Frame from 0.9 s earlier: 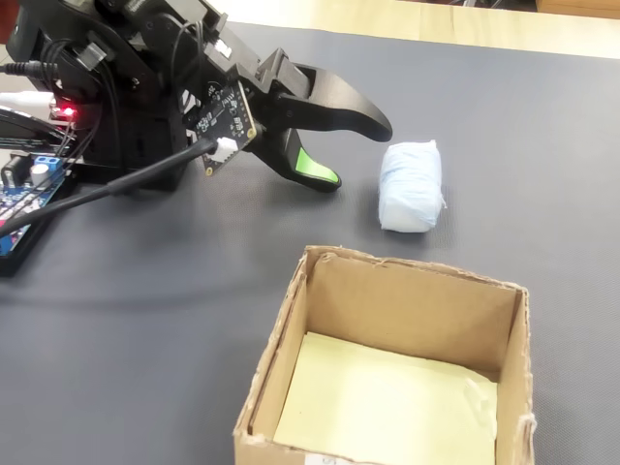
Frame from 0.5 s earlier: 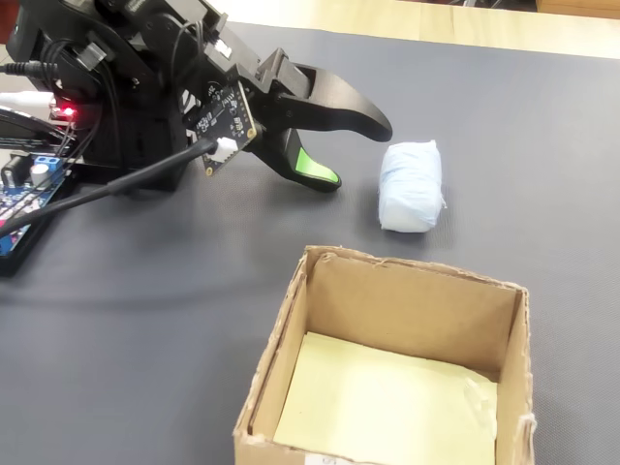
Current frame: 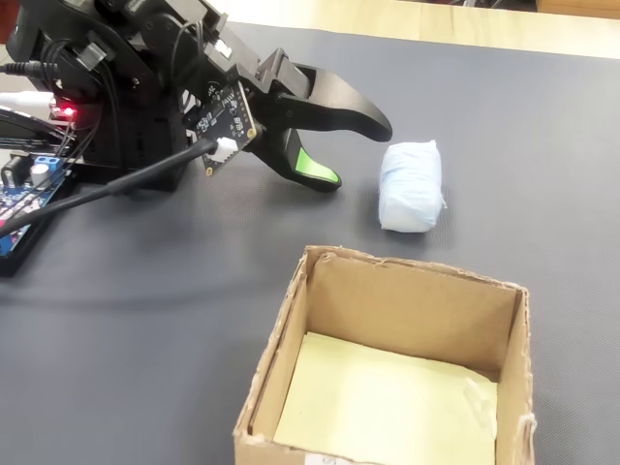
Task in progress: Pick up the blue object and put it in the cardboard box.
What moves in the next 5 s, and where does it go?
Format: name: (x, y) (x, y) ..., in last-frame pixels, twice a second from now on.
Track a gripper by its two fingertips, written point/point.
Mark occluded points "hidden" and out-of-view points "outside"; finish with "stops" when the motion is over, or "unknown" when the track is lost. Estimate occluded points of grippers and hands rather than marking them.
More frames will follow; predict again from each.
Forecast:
light blue yarn spool: (411, 186) (411, 186) (411, 186) (411, 186) (411, 186) (408, 186) (419, 179) (450, 161) (451, 195) (420, 381) (391, 400)
black robot gripper: (337, 184)/(387, 135) (337, 184)/(387, 135) (337, 184)/(388, 135) (344, 180)/(396, 135) (366, 159)/(438, 129) (375, 182)/(441, 166) (393, 192)/(455, 178) (427, 179)/(487, 154) (438, 216)/(486, 190) (427, 283)/(466, 251) (458, 197)/(508, 140)

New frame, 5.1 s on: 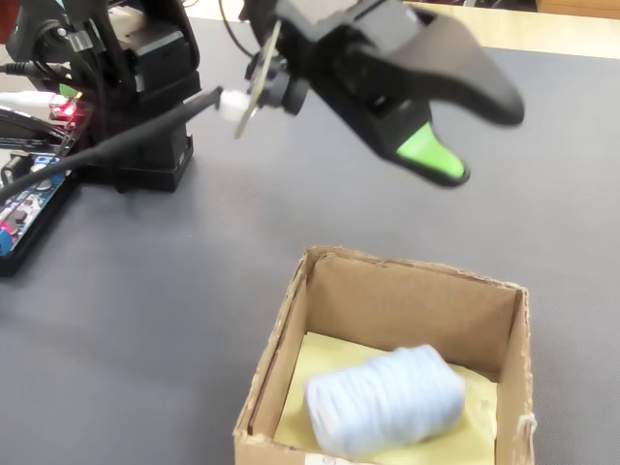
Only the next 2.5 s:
black robot gripper: (464, 178)/(517, 117) (411, 163)/(464, 106) (362, 167)/(415, 114) (337, 187)/(389, 136) stops

